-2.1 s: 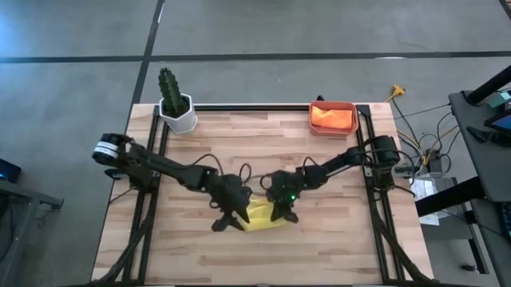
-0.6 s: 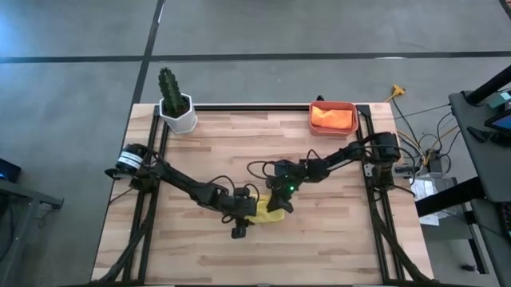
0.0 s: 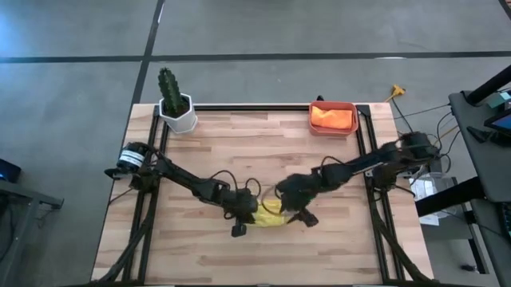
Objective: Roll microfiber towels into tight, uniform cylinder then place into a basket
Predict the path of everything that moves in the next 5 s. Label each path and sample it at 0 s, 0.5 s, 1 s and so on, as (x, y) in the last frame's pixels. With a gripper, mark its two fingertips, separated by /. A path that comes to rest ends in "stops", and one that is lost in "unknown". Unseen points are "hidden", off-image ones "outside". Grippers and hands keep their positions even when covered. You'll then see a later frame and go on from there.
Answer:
robot's left gripper: (254, 222)/(254, 222) (259, 220)/(259, 220) (259, 219)/(259, 219) (259, 218)/(259, 218) (259, 219)/(259, 219) (254, 220)/(254, 223) (255, 217)/(254, 222) (258, 215)/(257, 221) (266, 218)/(264, 223) (264, 212)/(263, 217) (264, 211)/(263, 216)
robot's right gripper: (287, 224)/(280, 215) (285, 230)/(279, 221) (277, 223)/(273, 214) (275, 224)/(272, 217) (270, 222)/(270, 221) (273, 219)/(273, 219) (274, 223)/(274, 223) (270, 216)/(270, 215) stops

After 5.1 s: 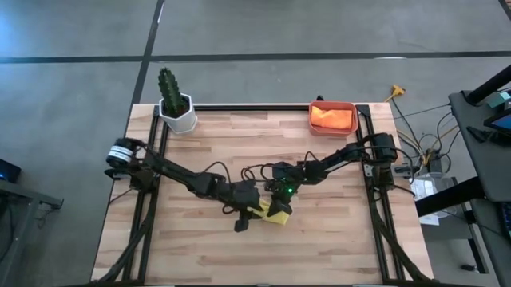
robot's left gripper: (263, 211)/(263, 217) (257, 205)/(256, 214) (258, 206)/(255, 219) (255, 210)/(254, 221) (252, 221)/(252, 221) (250, 219)/(250, 220) (249, 223)/(249, 223) (249, 217)/(249, 217) stops
robot's right gripper: (269, 215)/(269, 215) (270, 217)/(270, 217) (271, 218)/(271, 218) (271, 218)/(271, 218) (269, 216)/(269, 216) (274, 216)/(273, 213) (285, 226)/(279, 219) (284, 221)/(280, 217) (278, 222)/(274, 217) (279, 216)/(277, 208) (273, 223)/(274, 207)

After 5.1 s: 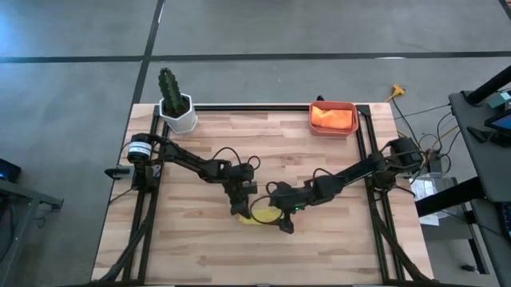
yellow microfiber towel: (261, 217) (261, 217) (261, 217) (261, 218) (282, 189) (303, 160) (323, 132) (333, 123) stops
robot's left gripper: (249, 217)/(249, 217) (249, 217)/(249, 217) (249, 217)/(249, 217) (249, 217)/(249, 217) (247, 206)/(247, 208) (241, 200)/(241, 203) (239, 197)/(239, 199) (240, 180)/(240, 183) stops
robot's right gripper: (270, 223)/(270, 206) (263, 222)/(262, 206) (261, 224)/(260, 212) (263, 224)/(262, 223) (272, 224)/(272, 223) (286, 187)/(286, 187) (318, 135)/(318, 134) (335, 124)/(335, 124) (334, 127)/(334, 125) (328, 130)/(328, 128) (329, 127)/(329, 126)

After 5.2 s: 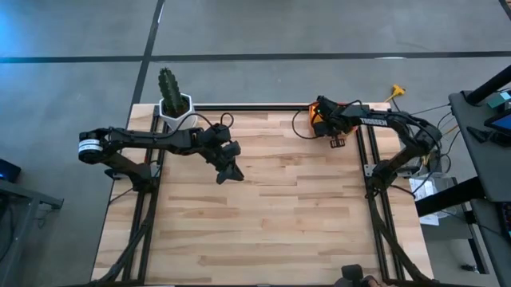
robot's right gripper: (329, 129)/(329, 128) (328, 127)/(328, 126) (327, 129)/(327, 125) (326, 128)/(327, 120) (324, 126)/(326, 119) (323, 132)/(326, 122) (321, 123)/(327, 111) (328, 137)/(333, 126) (326, 130)/(332, 121) (328, 132)/(329, 132) (329, 136)/(330, 136)

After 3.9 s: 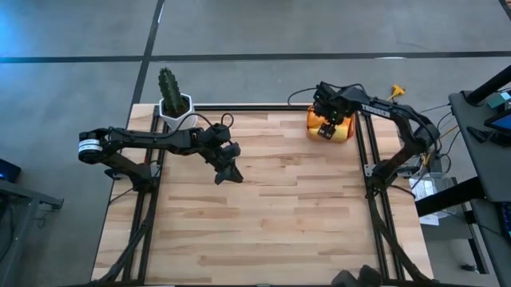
robot's left gripper: (242, 179)/(242, 181) (242, 179)/(242, 181) (242, 180)/(241, 182) (242, 180)/(241, 182) (242, 180)/(241, 182) (241, 180)/(241, 182) (241, 179)/(241, 182) (235, 148)/(235, 151) (213, 146)/(214, 149) (202, 148)/(203, 150) (194, 149)/(195, 150)
robot's right gripper: (327, 131)/(332, 121) (327, 131)/(329, 130) (329, 137)/(329, 137) (330, 132)/(330, 132) (331, 127)/(331, 127) (332, 137)/(332, 137) (330, 124)/(330, 124) (328, 120)/(328, 120) (332, 141)/(332, 141) (329, 156)/(329, 156) (324, 153)/(324, 153)

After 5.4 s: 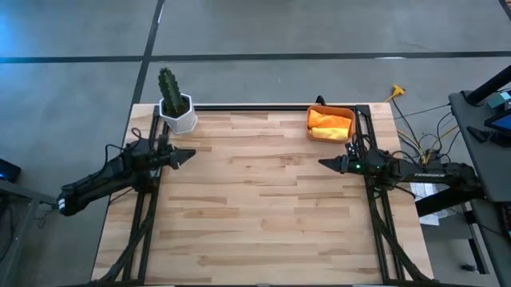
robot's left gripper: (196, 152)/(197, 152) (202, 157)/(202, 158) (208, 161)/(208, 161) (210, 165)/(210, 165) (210, 168)/(210, 168) (208, 169)/(208, 169) (203, 159)/(203, 159) (202, 163)/(202, 163) stops
robot's right gripper: (318, 161)/(318, 161) (317, 166)/(317, 166) (318, 167)/(318, 167) (317, 173)/(317, 173) (317, 173)/(317, 173) (317, 173)/(317, 173) (323, 167)/(323, 167) stops

